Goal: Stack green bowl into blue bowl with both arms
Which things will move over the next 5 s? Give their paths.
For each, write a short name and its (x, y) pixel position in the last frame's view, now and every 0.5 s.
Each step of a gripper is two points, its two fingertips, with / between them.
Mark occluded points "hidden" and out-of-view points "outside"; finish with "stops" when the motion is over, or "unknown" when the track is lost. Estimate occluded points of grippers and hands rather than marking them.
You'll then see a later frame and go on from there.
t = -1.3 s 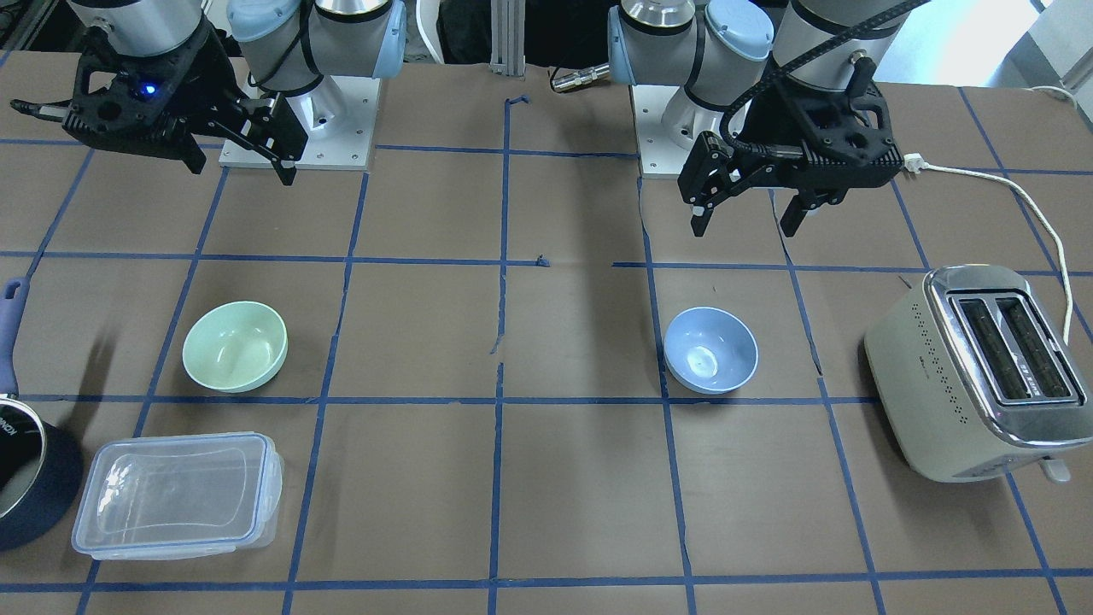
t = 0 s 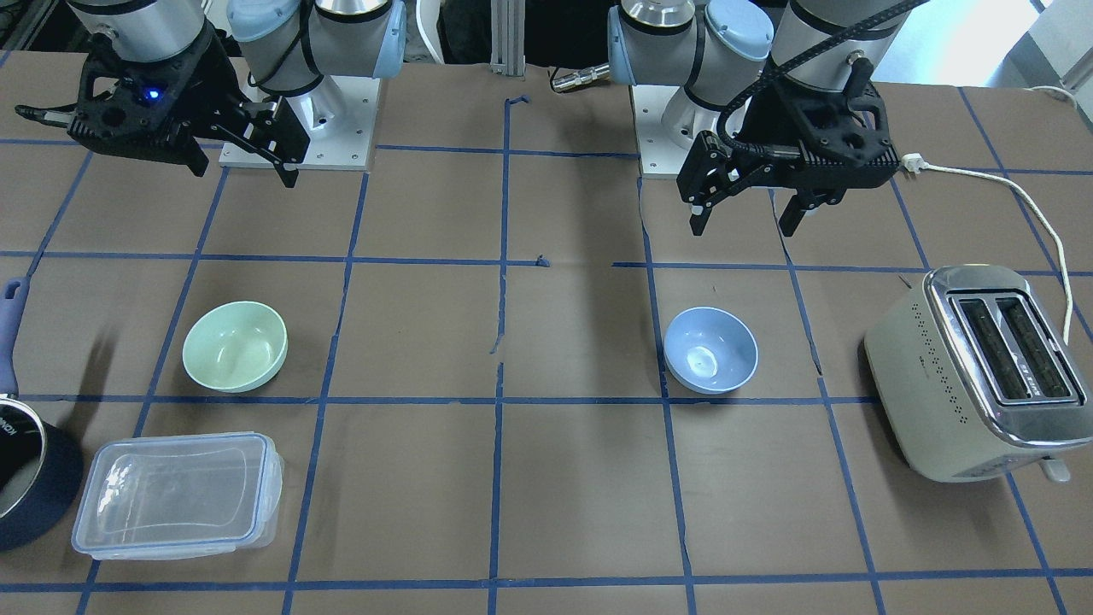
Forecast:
blue bowl: (710, 350) (710, 350) (710, 350) (710, 350) (710, 350) (710, 350) (710, 350) (709, 351) (699, 354) (690, 358) (616, 364)
robot's left gripper: (784, 226)/(701, 229) (784, 226)/(702, 229) (785, 228)/(702, 230) (785, 226)/(703, 229) (789, 228)/(707, 230) (791, 228)/(709, 230) (809, 254)/(733, 255) (806, 316)/(745, 317) (773, 347)/(721, 346) (733, 359)/(721, 359) (656, 357)/(653, 357)
robot's right gripper: (290, 181)/(208, 171) (290, 183)/(208, 172) (291, 192)/(209, 182) (292, 190)/(210, 179) (291, 188)/(210, 178) (293, 187)/(211, 177) (295, 188)/(213, 179) (274, 201)/(193, 188) (179, 257)/(101, 237) (171, 313)/(99, 301) (205, 335)/(140, 332)

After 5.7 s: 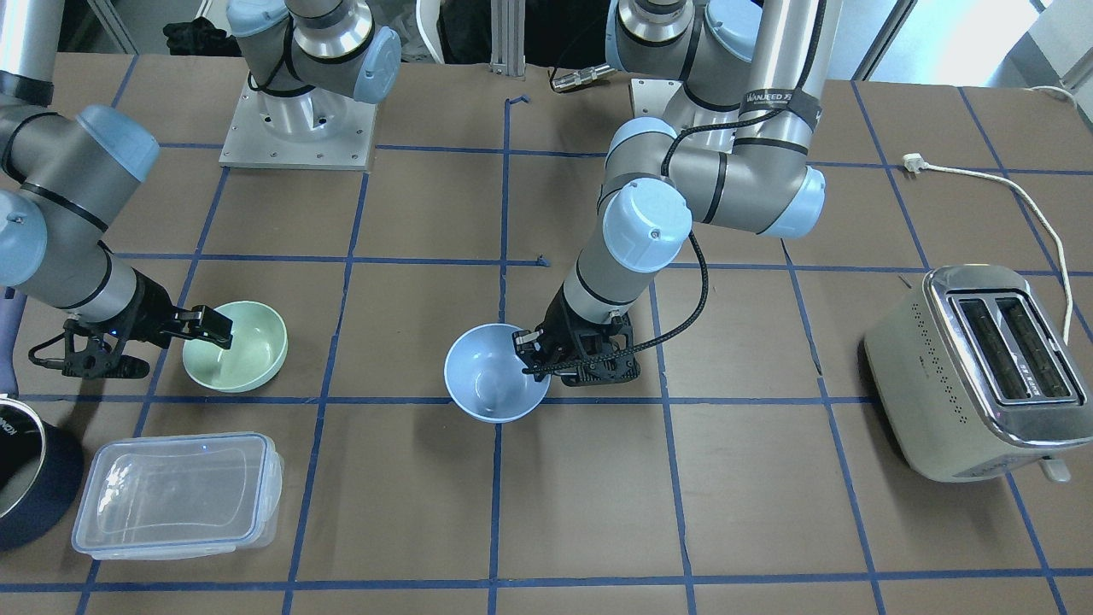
green bowl: (236, 345) (236, 345) (239, 346) (245, 348) (251, 350) (334, 366) (425, 385) (460, 393) (495, 401) stops
blue bowl: (497, 372) (497, 398) (497, 408) stops
robot's left gripper: (542, 370)/(538, 370) (543, 401)/(540, 401) (542, 400)/(533, 401) (595, 395)/(541, 402) (716, 364)/(645, 362) (793, 265)/(707, 257) (803, 241)/(715, 234) (796, 233)/(713, 239) stops
robot's right gripper: (227, 342)/(170, 341) (234, 342)/(189, 342) (222, 341)/(213, 341) (203, 343)/(198, 343) (203, 345)/(199, 345) (306, 359)/(302, 358) (408, 373)/(405, 372) (449, 382)/(445, 380) (463, 387)/(460, 385) (469, 380)/(454, 374) (464, 388)/(414, 369)

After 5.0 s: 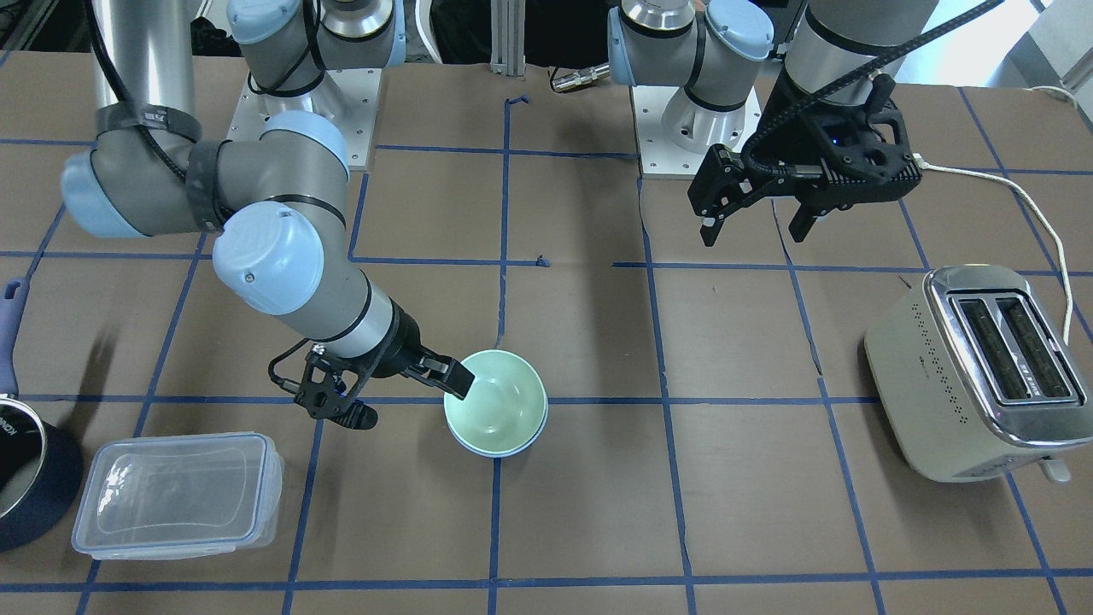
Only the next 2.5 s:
robot's right gripper: (464, 388)/(414, 369) (395, 362)/(326, 345) (290, 279)/(207, 266) (283, 251)/(198, 239) (285, 218)/(201, 206) (285, 217)/(201, 205)

